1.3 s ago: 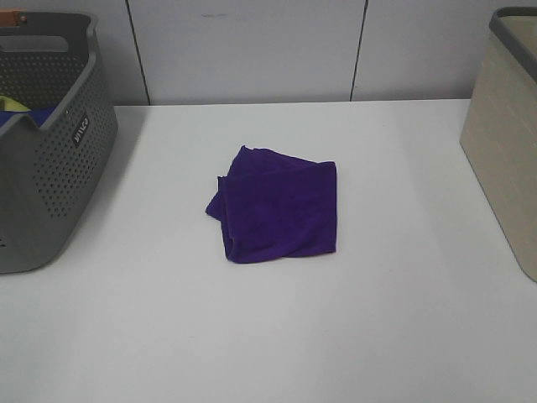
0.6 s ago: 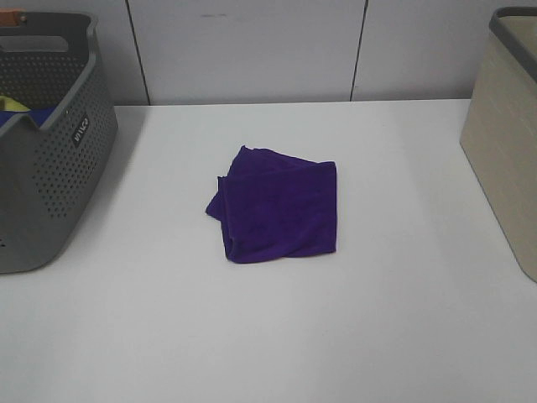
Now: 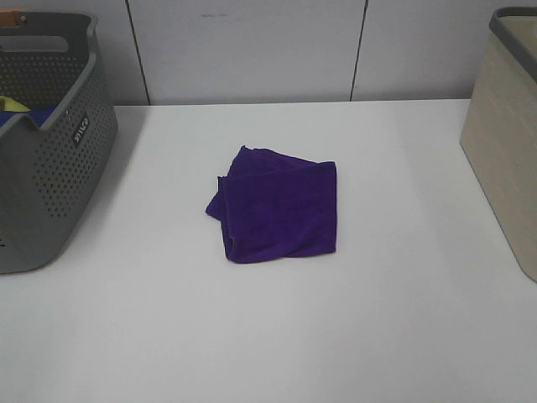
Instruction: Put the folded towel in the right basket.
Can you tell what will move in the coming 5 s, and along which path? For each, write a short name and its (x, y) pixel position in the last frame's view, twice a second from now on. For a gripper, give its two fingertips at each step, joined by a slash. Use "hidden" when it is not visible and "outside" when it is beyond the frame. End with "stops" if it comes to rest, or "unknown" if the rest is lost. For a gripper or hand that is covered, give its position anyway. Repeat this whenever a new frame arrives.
folded purple towel: (277, 206) (277, 206) (277, 206) (277, 206) (277, 206) (277, 206) (277, 206) (277, 206) (277, 206) (266, 208) (246, 216)
black robot gripper: outside outside outside outside outside outside (458, 46)/(462, 61) (346, 138)/(395, 156) (313, 171)/(370, 193) (284, 183)/(331, 198) (258, 190)/(281, 193)

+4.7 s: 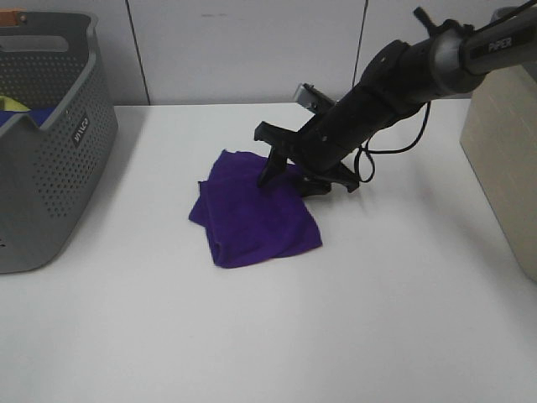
folded purple towel: (255, 210) (238, 222) (331, 59) hidden hidden hidden hidden hidden hidden hidden hidden
black robot gripper: (260, 186)/(300, 193) (257, 194)/(265, 193) outside outside outside outside outside outside outside outside outside

